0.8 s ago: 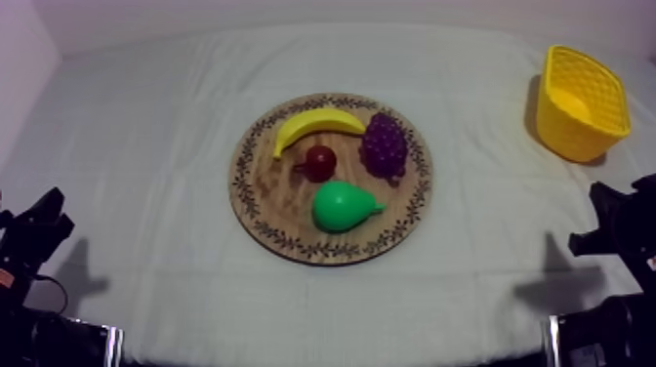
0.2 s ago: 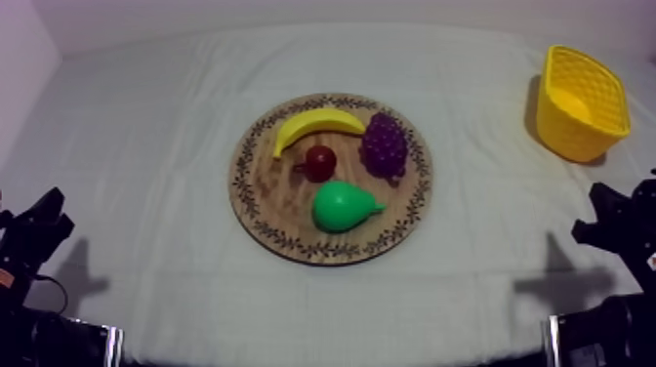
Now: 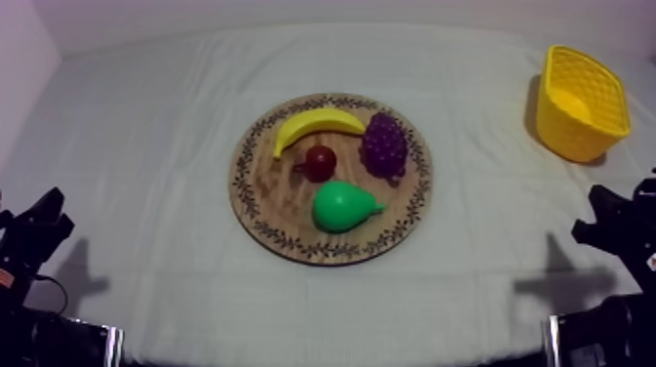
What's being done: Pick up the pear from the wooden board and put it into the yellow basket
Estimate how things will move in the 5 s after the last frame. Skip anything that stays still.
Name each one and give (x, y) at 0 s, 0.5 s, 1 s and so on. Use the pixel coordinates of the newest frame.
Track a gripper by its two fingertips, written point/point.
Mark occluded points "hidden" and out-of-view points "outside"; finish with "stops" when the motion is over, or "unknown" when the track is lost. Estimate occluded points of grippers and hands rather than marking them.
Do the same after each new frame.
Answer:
green pear: (343, 207) (343, 207) (343, 207) (343, 207) (343, 207) (343, 207) (343, 207) (343, 207) (344, 206) (344, 205) (349, 182)
right gripper: (592, 189)/(575, 231) (624, 115)/(623, 161) (587, 48)/(617, 97) (513, 46)/(570, 93) (459, 64)/(508, 113) (418, 76)/(442, 133) (386, 109)/(403, 164) (360, 152)/(378, 201) (348, 171)/(363, 217) (342, 178)/(352, 223) (341, 162)/(348, 204)

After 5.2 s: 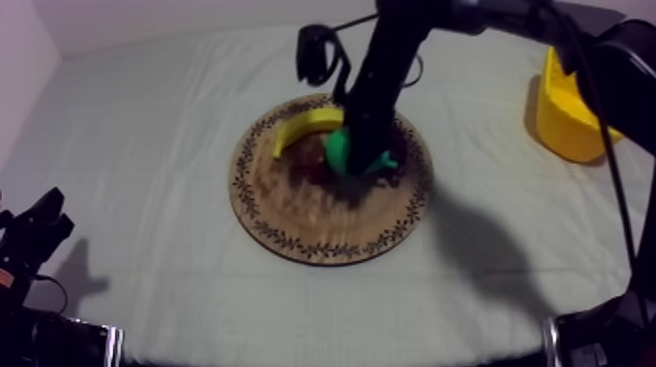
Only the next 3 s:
green pear: (356, 154) (446, 45) (539, 10) (573, 62) (571, 94) (572, 97) (572, 99)
right gripper: (346, 134)/(353, 174) outside (582, 4)/(563, 13) (598, 7)/(573, 35) (609, 30)/(587, 67) (611, 66)/(601, 96) (612, 94)/(612, 119)

